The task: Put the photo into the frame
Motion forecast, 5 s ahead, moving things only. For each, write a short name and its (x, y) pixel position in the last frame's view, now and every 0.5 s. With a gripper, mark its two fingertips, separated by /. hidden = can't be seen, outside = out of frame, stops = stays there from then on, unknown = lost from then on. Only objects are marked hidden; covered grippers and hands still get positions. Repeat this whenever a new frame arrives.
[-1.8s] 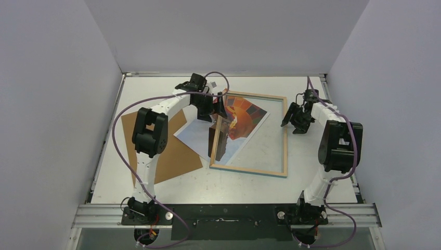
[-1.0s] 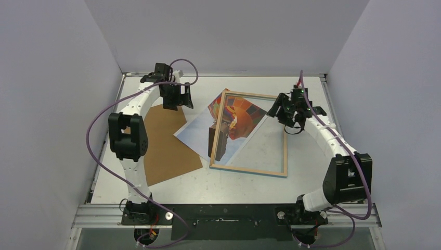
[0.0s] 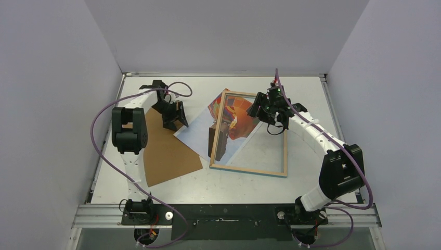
hot-air balloon photo: (223, 126) (225, 126) (227, 126) (227, 126) (229, 126) (230, 126) (230, 126) (231, 126) (228, 126) (216, 125) (206, 121)
robot's left gripper: (178, 130)/(188, 126) (177, 136)/(184, 130) (182, 137)/(186, 132) (182, 137)/(187, 131) (184, 137)/(186, 135) (185, 140)/(187, 138) (186, 140)/(188, 138) (190, 141)/(192, 139) (190, 140)/(191, 139) (182, 119)/(183, 119) (171, 110)/(172, 109)
robot's right gripper: (249, 114)/(261, 119) (249, 114)/(261, 119) (249, 115)/(261, 119) (249, 115)/(261, 119) (219, 119)/(228, 120) (199, 131)/(206, 131) (196, 135)/(203, 135) (196, 135)/(203, 135) (195, 134)/(203, 135) (206, 118)/(217, 118) (211, 108)/(226, 106)

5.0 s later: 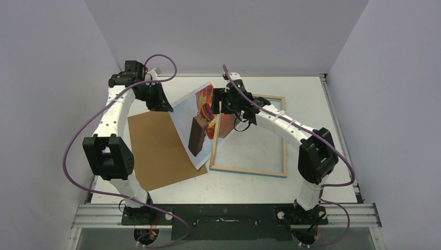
hot-air balloon photo: (205, 120) (195, 114) (185, 100) (185, 80) (186, 100) (193, 101) (196, 100) stops
robot's left gripper: (172, 110)/(173, 110) (163, 100)/(164, 100) (155, 82)/(157, 82) (154, 62)/(155, 62) (172, 94)/(173, 95) (178, 95)/(179, 96) (180, 95)/(181, 96) (182, 99)/(183, 100) stops
robot's right gripper: (212, 108)/(226, 106) (208, 89)/(224, 94) (204, 84)/(219, 94) (210, 64)/(220, 78) (214, 71)/(223, 86) (208, 78)/(220, 92) (204, 74)/(213, 89) (203, 71)/(212, 86) (202, 72)/(212, 86) (203, 76)/(212, 88) (208, 85)/(212, 90)

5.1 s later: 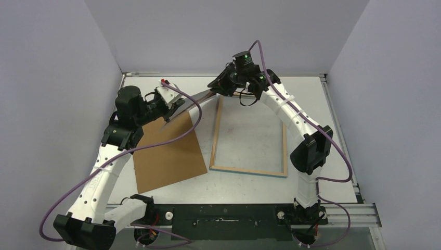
hot-air balloon photo: (196, 101) (208, 110) (219, 119) (230, 127) (241, 129) (244, 130) (246, 132) (247, 132) stops
robot's left gripper: (184, 99)/(185, 101) (179, 89)/(194, 107) (188, 91)/(202, 100) (192, 99)/(205, 104) (194, 112)/(206, 113) (196, 118)/(207, 119) (198, 118)/(209, 119) (200, 120)/(211, 121) stops
robot's right gripper: (208, 86)/(211, 89) (209, 81)/(210, 82) (215, 100)/(216, 101) (254, 120)/(255, 121) (265, 125)/(266, 125) (269, 128)/(270, 128) (272, 130)/(274, 130) (273, 131)/(274, 131) (272, 131)/(273, 132) (273, 132)/(274, 132) (273, 133)/(276, 134)

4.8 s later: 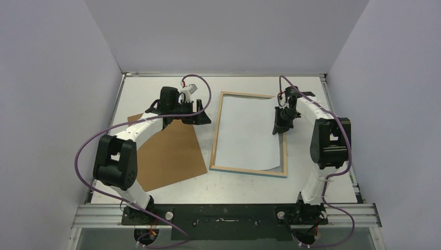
robot's left gripper: (201, 120)/(211, 121) (201, 121)/(212, 122) (203, 121)/(213, 122) (211, 124)/(221, 123) (212, 127)/(223, 126) (211, 128)/(221, 126) (190, 118)/(204, 115) (145, 125)/(165, 117) (132, 160)/(149, 147) (129, 166)/(145, 151) (129, 169)/(144, 153)
robot's right gripper: (273, 133)/(275, 134) (274, 133)/(280, 134) (280, 130)/(292, 132) (277, 130)/(293, 135) (272, 131)/(286, 138) (268, 128)/(281, 135) (268, 113)/(282, 119) (209, 115)/(223, 117) (185, 137)/(198, 138) stops

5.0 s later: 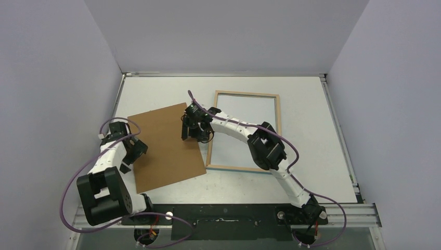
brown backing board: (165, 146) (163, 145) (162, 141) (163, 139) (170, 135) (182, 132) (192, 133) (194, 134) (192, 132) (190, 128) (188, 123)
robot's left gripper: (129, 170)/(144, 154) (131, 169)/(145, 153) (129, 163)/(141, 147) (129, 158)/(140, 143) (136, 153)/(146, 138) (149, 150)/(158, 136) (159, 150)/(166, 137) stops
robot's right gripper: (183, 140)/(198, 141) (182, 139)/(196, 141) (182, 137)/(195, 141) (181, 136)/(194, 140) (189, 133)/(201, 136) (200, 129)/(212, 132) (211, 138)/(224, 141) (212, 142)/(223, 145) (216, 137)/(220, 140) (207, 133)/(211, 135) (203, 127)/(204, 128)

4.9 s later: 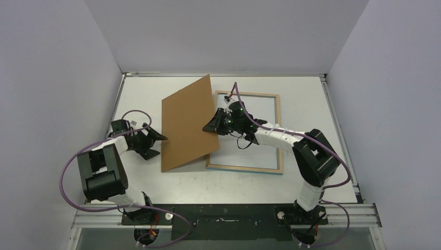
brown backing board: (187, 124) (190, 111) (194, 98) (212, 87) (228, 80) (230, 84) (230, 84) (228, 85) (219, 84) (197, 80) (182, 84)
robot's left gripper: (159, 152)/(167, 139) (139, 127)/(151, 115) (141, 94)/(155, 91) (169, 72)/(186, 87) (195, 84)/(206, 106) (199, 94)/(204, 108) (201, 96)/(202, 98) (204, 95)/(204, 97) (201, 91)/(202, 93) (188, 81)/(189, 83) (174, 82)/(175, 83)
robot's right gripper: (203, 129)/(205, 129) (203, 113)/(205, 114) (202, 97)/(204, 99) (223, 88)/(224, 90) (232, 81)/(233, 84) (232, 84)/(233, 86) (231, 85)/(232, 87) (229, 86)/(230, 89) (225, 58)/(226, 79) (235, 50)/(238, 65) (240, 63)/(255, 57)

